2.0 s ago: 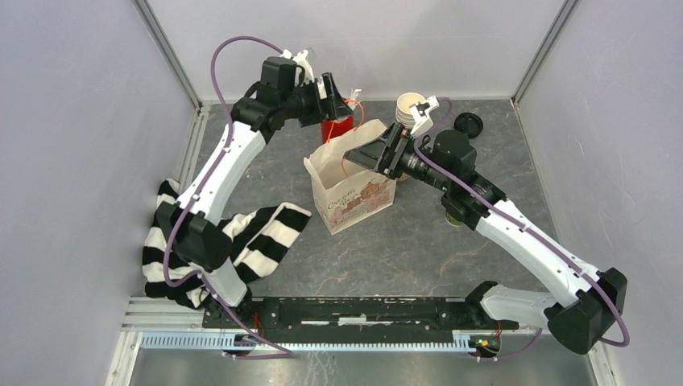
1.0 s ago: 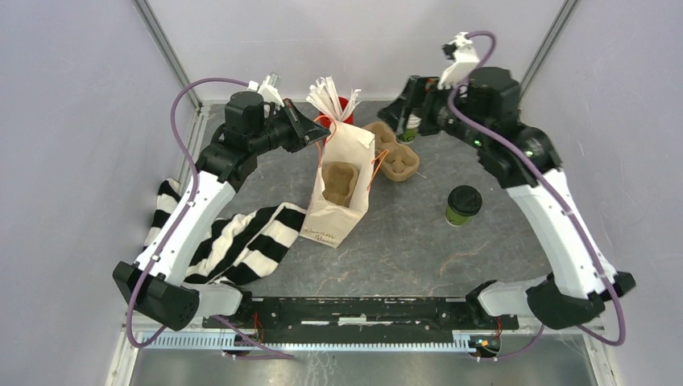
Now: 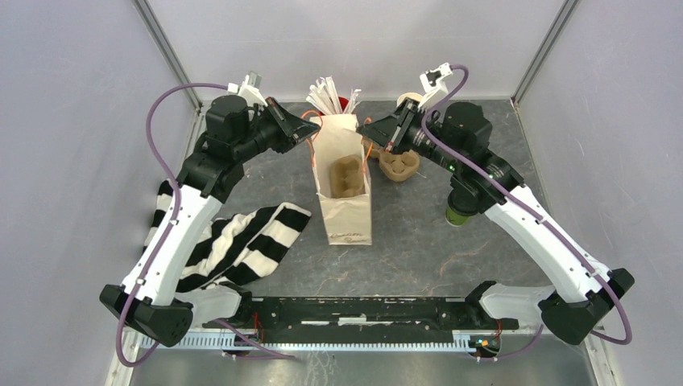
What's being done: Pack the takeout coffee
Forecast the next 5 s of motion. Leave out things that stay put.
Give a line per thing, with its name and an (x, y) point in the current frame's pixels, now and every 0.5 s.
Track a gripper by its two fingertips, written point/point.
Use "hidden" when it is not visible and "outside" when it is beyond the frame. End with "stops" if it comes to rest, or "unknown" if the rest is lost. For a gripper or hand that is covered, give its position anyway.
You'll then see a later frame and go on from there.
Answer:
paper bag with orange handles: (343, 180) (343, 163) (344, 145) (345, 182) (338, 179) (340, 183) (343, 188) (345, 192) (351, 194) stops
brown pulp cup carrier: (346, 181) (348, 168) (351, 154) (343, 190) (341, 189) (341, 190) (341, 191) (341, 193) (346, 200) (352, 208) (351, 203)
robot's left gripper: (318, 126)/(318, 126) (309, 127)/(309, 127) (303, 94)/(303, 94) (310, 158)/(310, 158) (315, 128)/(315, 128) (338, 163)/(338, 163) (351, 159)/(351, 159) (356, 146)/(356, 146) (354, 149)/(354, 149) (346, 130)/(346, 130) (335, 133)/(342, 131)
robot's right gripper: (359, 127)/(359, 127) (359, 138)/(359, 138) (350, 108)/(350, 108) (364, 163)/(364, 163) (351, 131)/(351, 131) (351, 163)/(351, 163) (367, 189)/(367, 189) (387, 223)/(387, 223) (381, 198)/(381, 198) (362, 179)/(362, 179) (356, 175)/(369, 165)

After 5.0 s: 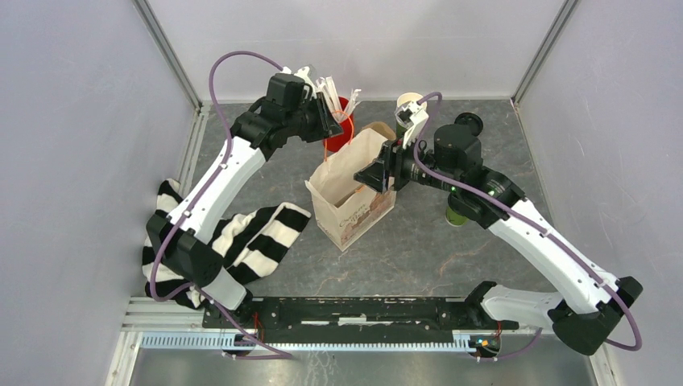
robot's left gripper: (336, 132)/(342, 131) (298, 129)/(328, 122) (280, 164)/(307, 147) (286, 186)/(312, 168) (280, 179)/(307, 165) (281, 167)/(310, 159) (281, 167)/(311, 159) (281, 167)/(311, 159) (282, 167)/(311, 159) (277, 171)/(307, 162) (277, 175)/(307, 166)
robot's right gripper: (355, 175)/(368, 166) (410, 177)/(442, 159) (432, 187)/(468, 177) (436, 217)/(471, 211) (452, 193)/(487, 192) (454, 195)/(487, 195) (452, 196)/(482, 194) (451, 199)/(480, 196) stops

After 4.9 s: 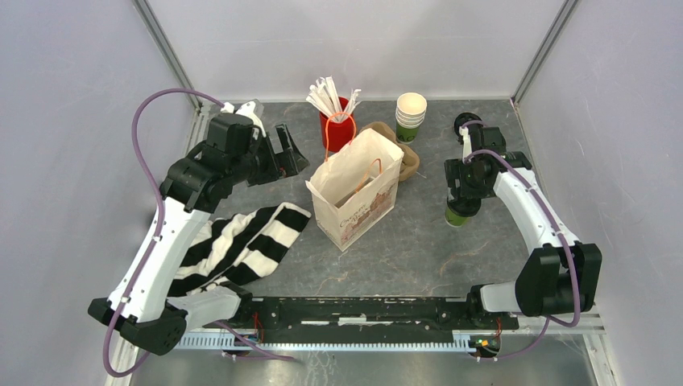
paper bag with orange handles: (354, 189) (354, 189) (356, 189) (358, 188) (360, 187) (364, 190) (360, 204) (354, 217) (354, 215) (354, 204) (355, 206)
green coffee cup with black lid: (460, 208) (458, 199) (446, 196) (447, 188) (460, 173) (460, 164) (439, 179) (416, 210) (402, 222) (389, 217) (378, 206)
robot's left gripper: (277, 171)/(307, 163) (280, 184)/(310, 174) (302, 203)/(326, 187) (319, 204)/(332, 193) (322, 197)/(323, 196) (327, 182)/(327, 182) (323, 186)/(323, 186) (315, 190)/(315, 190) stops
robot's right gripper: (451, 199)/(478, 196) (450, 192)/(477, 190) (441, 191)/(466, 185) (436, 192)/(462, 183) (447, 175)/(476, 167) (466, 168)/(498, 158) (437, 189)/(460, 167) (428, 224)/(445, 198) (418, 231)/(428, 202) (407, 229)/(415, 201) (389, 212)/(400, 185)

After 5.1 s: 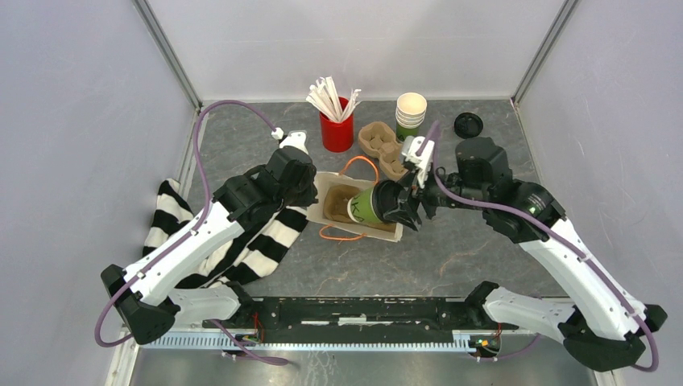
brown pulp cup carrier: (356, 206) (353, 203) (349, 203) (348, 202) (348, 199) stops
robot's left gripper: (316, 191)/(316, 191) (316, 187)/(316, 187) (315, 189)/(315, 189) (314, 195)/(314, 195) (312, 198)/(312, 198) (310, 202)/(310, 202) stops
robot's right gripper: (384, 213)/(395, 185) (368, 217)/(379, 188) (357, 218)/(364, 187) (362, 222)/(366, 193) (356, 222)/(355, 193) (354, 216)/(351, 189) (354, 220)/(350, 193) (347, 223)/(343, 197) (345, 223)/(342, 197) (356, 212)/(354, 185) (358, 207)/(355, 181)

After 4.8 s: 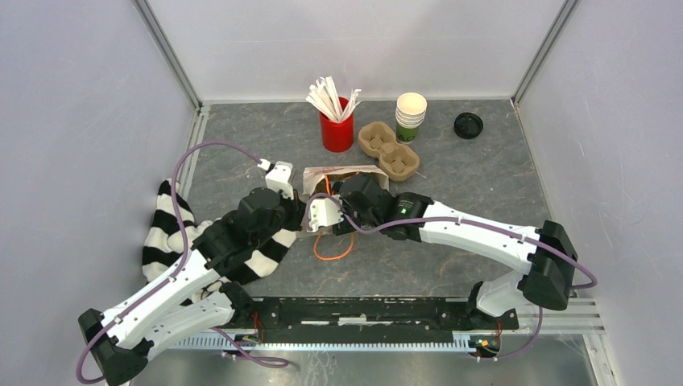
brown pulp cup carrier: (344, 196) (343, 196) (343, 196) (343, 196) (343, 196) (343, 203) (343, 210) (343, 215) (337, 211) (331, 207) (330, 206)
robot's left gripper: (307, 205)/(307, 205) (306, 205)/(306, 205) (306, 206)/(306, 206) (306, 206)/(306, 206) (306, 206)/(306, 206) (308, 203)/(308, 203) (314, 198)/(314, 198) (315, 200)/(315, 200) (301, 194)/(301, 194) stops
robot's right gripper: (352, 208)/(350, 182) (359, 206)/(353, 181) (360, 205)/(354, 181) (362, 201)/(358, 176) (359, 204)/(355, 178) (356, 203)/(355, 178) (356, 215)/(358, 189) (356, 223)/(361, 198) (349, 221)/(354, 196) (343, 211)/(349, 186) (345, 215)/(355, 186)

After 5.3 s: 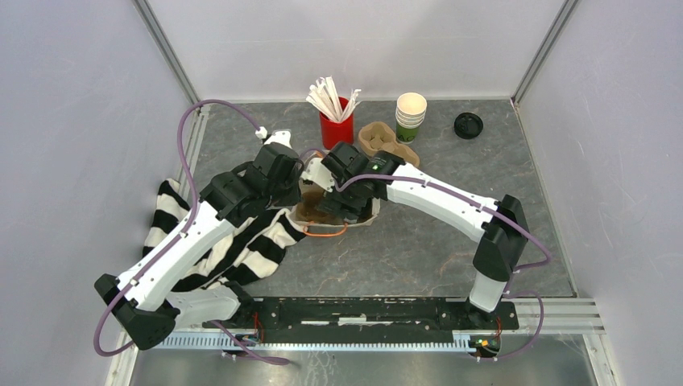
paper bag with orange handles: (336, 193) (345, 196) (353, 198) (351, 205) (354, 213) (354, 213) (355, 213) (350, 214) (351, 215) (351, 211) (350, 207)
green coffee cup with black lid: hidden hidden (377, 204) (376, 215) (373, 219) (375, 224) (376, 225) (362, 228) (364, 229) (364, 224) (365, 212)
brown pulp cup carrier: (331, 206) (340, 208) (353, 208) (351, 211) (351, 218) (354, 219) (356, 222) (342, 223) (343, 221) (344, 219) (348, 216)
robot's left gripper: (300, 192)/(300, 192) (310, 195)/(310, 195) (313, 197)/(313, 197) (313, 197)/(313, 197) (315, 199)/(315, 199) (315, 199)/(315, 199) (315, 199)/(315, 199) (313, 196)/(313, 196) (312, 193)/(312, 193) (313, 195)/(313, 195) (303, 199)/(315, 195)
robot's right gripper: (347, 216)/(357, 186) (349, 211)/(361, 182) (346, 211)/(357, 180) (352, 221)/(364, 190) (355, 216)/(363, 196) (364, 220)/(373, 193) (352, 218)/(363, 192) (361, 248)/(359, 220) (366, 247)/(363, 219) (370, 234)/(373, 206) (390, 168)/(418, 139)

